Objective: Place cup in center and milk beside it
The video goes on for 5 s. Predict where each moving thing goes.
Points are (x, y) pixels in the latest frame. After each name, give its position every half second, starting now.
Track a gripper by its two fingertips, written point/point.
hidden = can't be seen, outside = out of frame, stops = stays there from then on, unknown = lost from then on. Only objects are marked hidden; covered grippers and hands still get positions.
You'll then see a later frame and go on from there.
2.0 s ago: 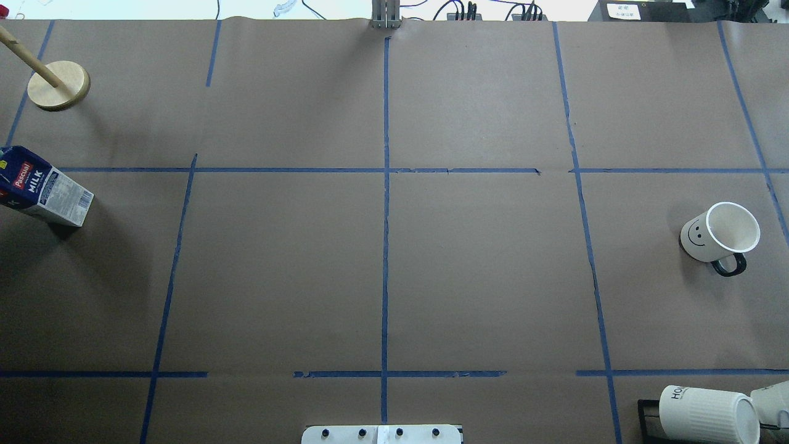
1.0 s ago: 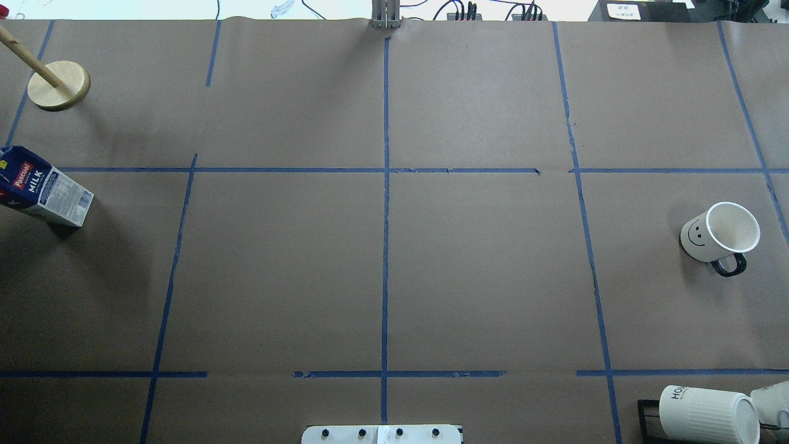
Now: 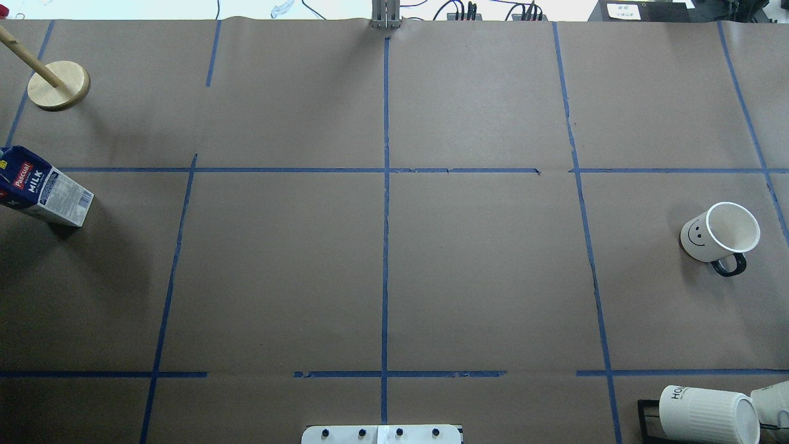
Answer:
white mug with black handle: (720, 236) (720, 236) (720, 236) (720, 236) (719, 236) (633, 218) (532, 208) (428, 193) (405, 187) (399, 187) (398, 187)
robot's right gripper: outside outside (759, 228)/outside (743, 232)/(778, 226) (731, 234)/(742, 231) (654, 215)/(657, 214) (514, 203)/(517, 203) (444, 193)/(447, 194) (422, 191)/(425, 192) (404, 190)/(424, 197) (436, 155)/(480, 175)

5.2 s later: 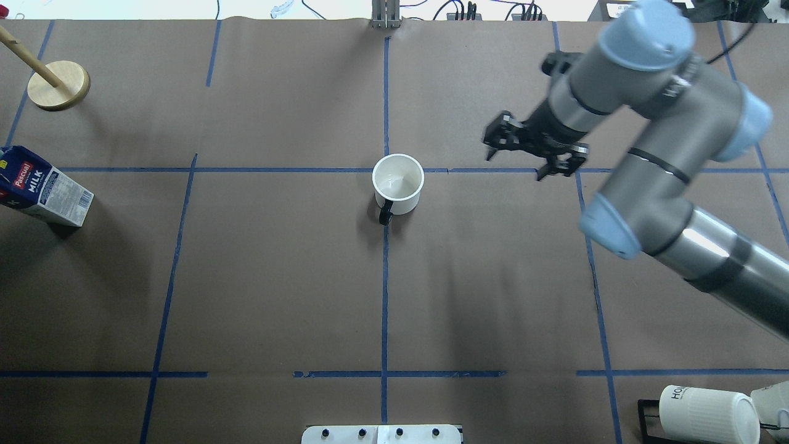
blue and white milk carton: (43, 189) (43, 189) (43, 189) (43, 189) (48, 174) (53, 157) (123, 145) (291, 167) (343, 167) (349, 170) (350, 170)
robot's left gripper: outside outside outside/(23, 156) outside/(38, 172) (4, 172)/(39, 178) (19, 151)/(40, 154) (150, 143)/(173, 144) (291, 153)/(314, 153) (335, 159)/(356, 158) (341, 163)/(363, 162) (333, 155)/(382, 153)
robot's right gripper: (490, 159)/(535, 177) (548, 180)/(594, 193) (550, 183)/(597, 195) (548, 186)/(595, 198) (546, 188)/(593, 200) (547, 189)/(593, 201) (598, 203)/(646, 212) (649, 216)/(700, 222) stops

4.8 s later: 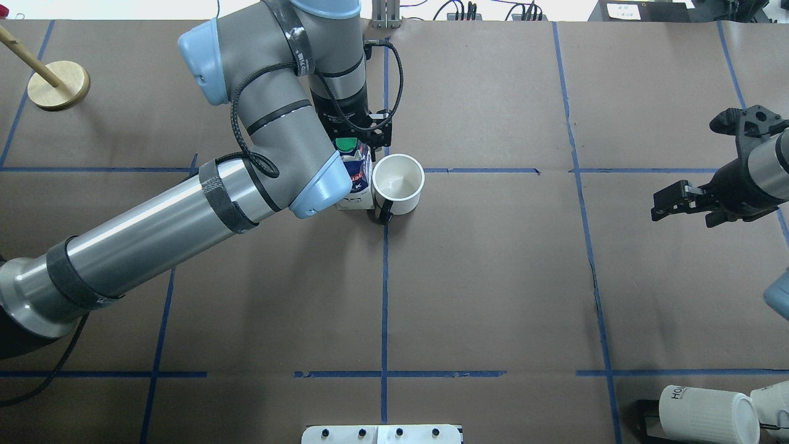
robot's left gripper: (335, 161)/(372, 160) (330, 132)/(387, 131) (264, 122)/(327, 126) (85, 121)/(147, 139) outside outside outside stops
robot's right gripper: (654, 216)/(704, 222) (654, 217)/(704, 223) (658, 217)/(709, 222) (744, 204)/outside outside outside stops

